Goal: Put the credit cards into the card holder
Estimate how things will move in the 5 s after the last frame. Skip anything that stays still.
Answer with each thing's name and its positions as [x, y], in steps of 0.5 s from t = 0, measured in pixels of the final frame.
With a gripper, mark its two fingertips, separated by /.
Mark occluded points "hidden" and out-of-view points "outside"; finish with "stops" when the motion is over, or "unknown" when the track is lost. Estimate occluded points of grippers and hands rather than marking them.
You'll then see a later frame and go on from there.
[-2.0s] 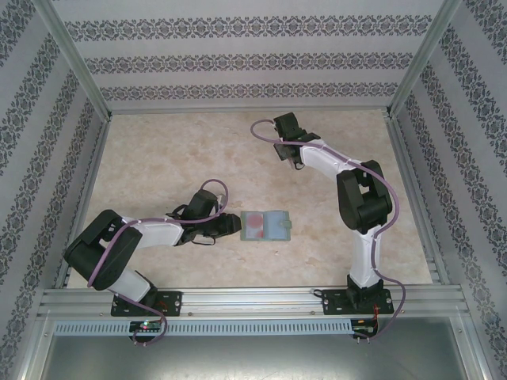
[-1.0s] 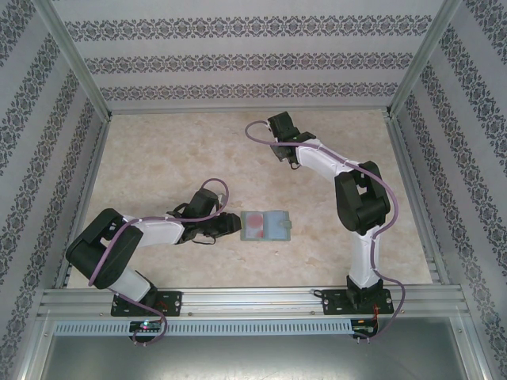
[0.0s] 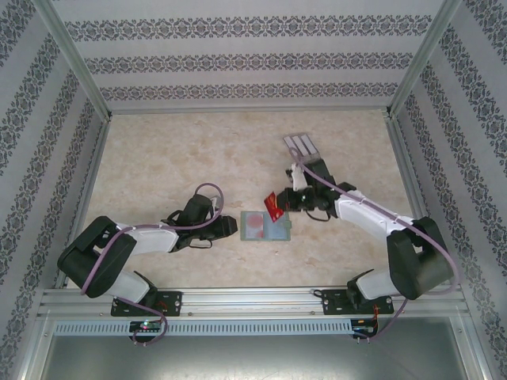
red credit card: [274, 207] [274, 214] [274, 221] [273, 225] [271, 222] [267, 223] [262, 224] [255, 227] [248, 228] stops
robot's right gripper: [276, 202]/[277, 202] [275, 220]/[276, 221] [278, 221]/[278, 221] [277, 221]/[277, 221] [274, 219]/[276, 220] [272, 220]/[273, 220] [269, 222]/[270, 222] [262, 224]/[262, 225] [252, 226]/[254, 227] [249, 224]/[254, 227] [267, 223]/[277, 225]

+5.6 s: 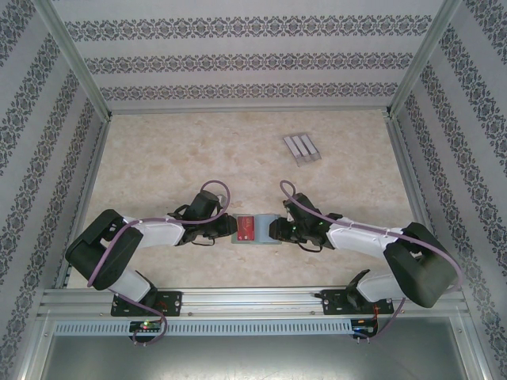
robot's right gripper: [271, 232]/[279, 233] [271, 231]/[275, 232] [257, 228]/[263, 229] [239, 229]/[245, 230] [257, 195]/[266, 197] [280, 144]/[294, 142] [292, 148]/[309, 143] [297, 147]/[314, 143] [299, 144]/[313, 139] [301, 143]/[301, 143] [298, 144]/[299, 144]

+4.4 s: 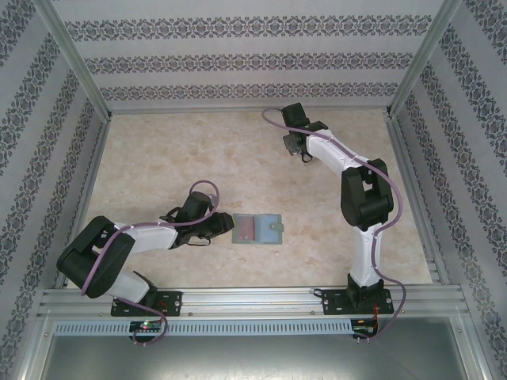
blue credit card: hidden hidden hidden [268, 222] [263, 225] [261, 222] [258, 222] [258, 223] [258, 226] [255, 228] [251, 228]
robot's right gripper: [301, 143]/[305, 142] [299, 141]/[299, 141] [285, 184]/[286, 185] [271, 223]/[272, 223] [267, 224]/[268, 224] [265, 219]/[267, 221] [261, 220]/[262, 221] [261, 221]/[261, 221] [263, 223]/[263, 224] [259, 225]/[260, 226] [254, 225]/[256, 226]

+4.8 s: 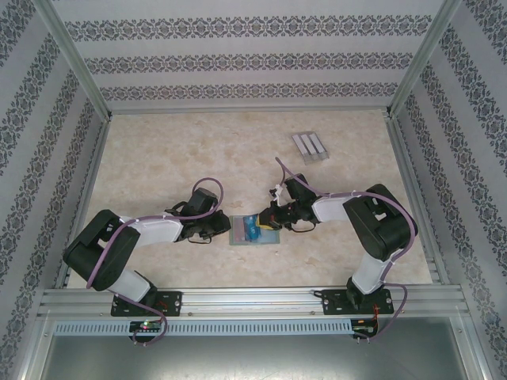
robot's right gripper: [257, 224]/[257, 224] [254, 226]/[256, 227] [248, 229]/[251, 230] [249, 229]/[255, 230] [251, 233]/[256, 234] [254, 228]/[263, 228] [270, 232]/[284, 230] [284, 226]/[298, 223] [287, 225]/[300, 224] [274, 229]/[290, 225] [289, 223]/[302, 220]

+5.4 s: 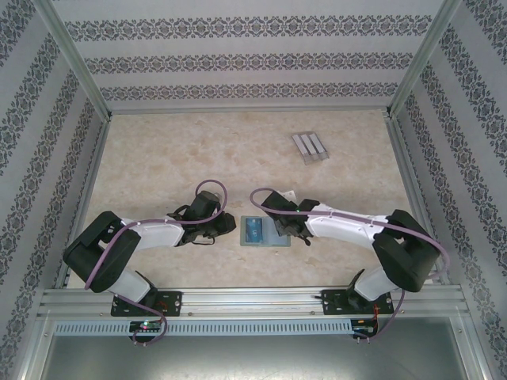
green card holder: [265, 231] [269, 230] [271, 230] [263, 231] [259, 234] [256, 236] stops
robot's left gripper: [229, 227]/[234, 226] [229, 227]/[234, 225] [229, 227]/[234, 226] [234, 226]/[243, 225] [240, 233]/[249, 232] [247, 230]/[255, 230] [249, 230]/[258, 230] [251, 231]/[258, 231] [249, 229]/[256, 228] [252, 231]/[262, 230] [256, 230]/[261, 230]
robot's right gripper: [284, 224]/[298, 220] [281, 227]/[297, 222] [297, 221]/[305, 219] [293, 229]/[294, 229] [280, 230]/[281, 230] [271, 229]/[273, 229] [270, 227]/[277, 227] [270, 230]/[281, 231] [267, 237]/[280, 236] [285, 228]/[290, 229] [272, 229]/[284, 231]

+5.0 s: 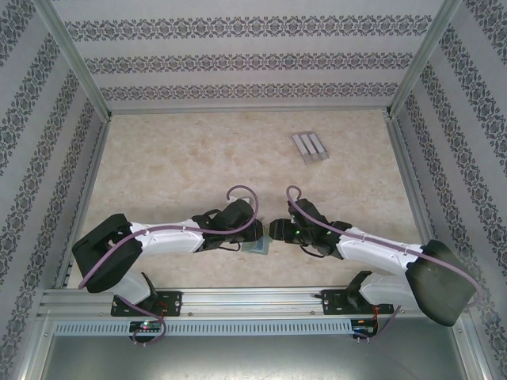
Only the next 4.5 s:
robot's left gripper: [256, 230]/[261, 230] [249, 228]/[252, 228] [244, 232]/[253, 231] [243, 231]/[254, 230] [239, 238]/[244, 237] [252, 240]/[257, 239] [251, 240]/[256, 240] [251, 240]/[256, 240] [251, 240]/[254, 239] [247, 240]/[250, 239]
robot's right gripper: [272, 229]/[284, 231] [262, 233]/[278, 232] [272, 228]/[279, 228] [272, 231]/[273, 232] [274, 229]/[274, 229] [271, 226]/[272, 226] [265, 226]/[265, 226] [261, 228]/[262, 228] stops

